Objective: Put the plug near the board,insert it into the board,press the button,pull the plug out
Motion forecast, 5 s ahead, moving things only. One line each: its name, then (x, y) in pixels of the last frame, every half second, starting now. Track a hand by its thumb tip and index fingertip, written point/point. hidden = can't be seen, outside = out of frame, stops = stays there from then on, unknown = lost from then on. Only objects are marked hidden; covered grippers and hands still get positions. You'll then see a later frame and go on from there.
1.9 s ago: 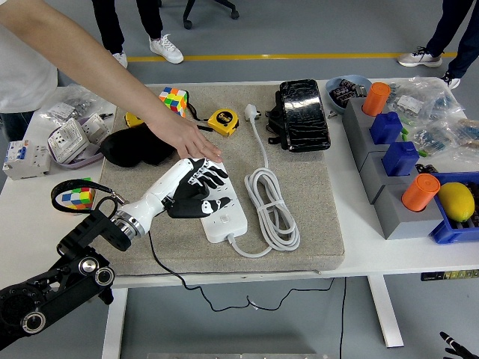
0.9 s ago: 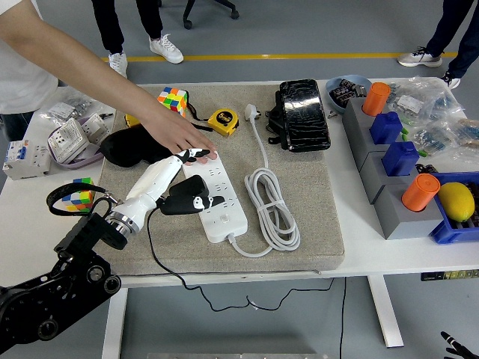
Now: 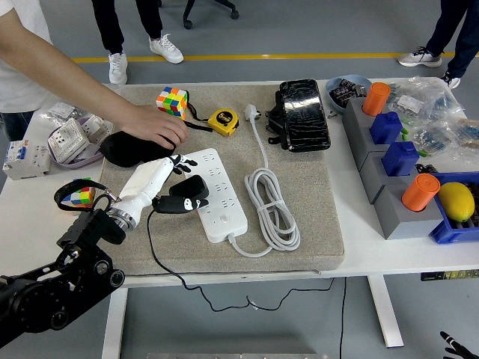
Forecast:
black power adapter: (189, 192) (189, 192) (189, 192) (189, 192) (190, 192) (192, 187) (181, 182) (169, 188) (160, 191) (157, 193) (155, 195)
left robot hand: (208, 202)/(197, 165) (204, 202)/(192, 169) (204, 202)/(192, 174) (202, 201)/(192, 177) (204, 201)/(194, 178) (205, 196)/(195, 172) (195, 191)/(185, 168) (183, 197)/(173, 173) (174, 199)/(164, 175) (171, 201)/(161, 178) (169, 204)/(158, 181)
human hand: (173, 126)/(188, 135) (187, 138)/(207, 153) stops

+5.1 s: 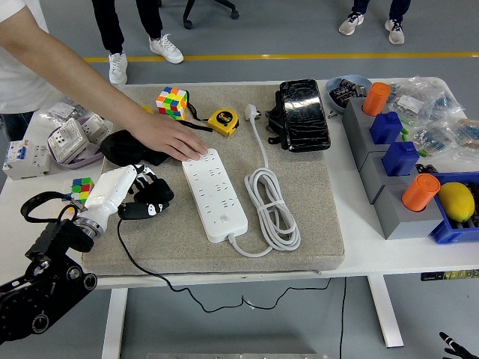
left robot hand: (168, 204)/(158, 181) (167, 205)/(156, 178) (167, 205)/(153, 169) (160, 176)/(137, 150) (102, 141)/(94, 123) (52, 123)/(47, 125) (39, 121)/(32, 120) (33, 115)/(26, 114) (26, 112)/(20, 111) (24, 115)/(18, 115) (25, 120)/(19, 120)
human hand: (187, 138)/(207, 153) (187, 138)/(207, 153) (187, 138)/(207, 153) (186, 133)/(206, 147) outside (17, 11)/(25, 21) outside outside outside outside outside

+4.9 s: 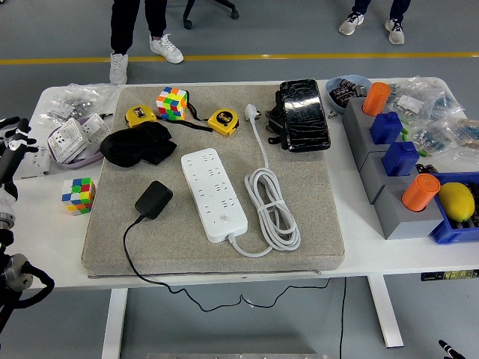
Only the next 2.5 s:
left robot hand: (25, 119)/(19, 119) (26, 123)/(20, 123) (29, 124)/(23, 124) (32, 125)/(27, 125) (37, 124)/(31, 124) (40, 127)/(34, 127)
right robot hand: (439, 341)/(444, 357) (437, 344)/(442, 358) (433, 347)/(438, 358) (431, 347)/(436, 358) (433, 347)/(438, 358) (433, 352)/(438, 358)

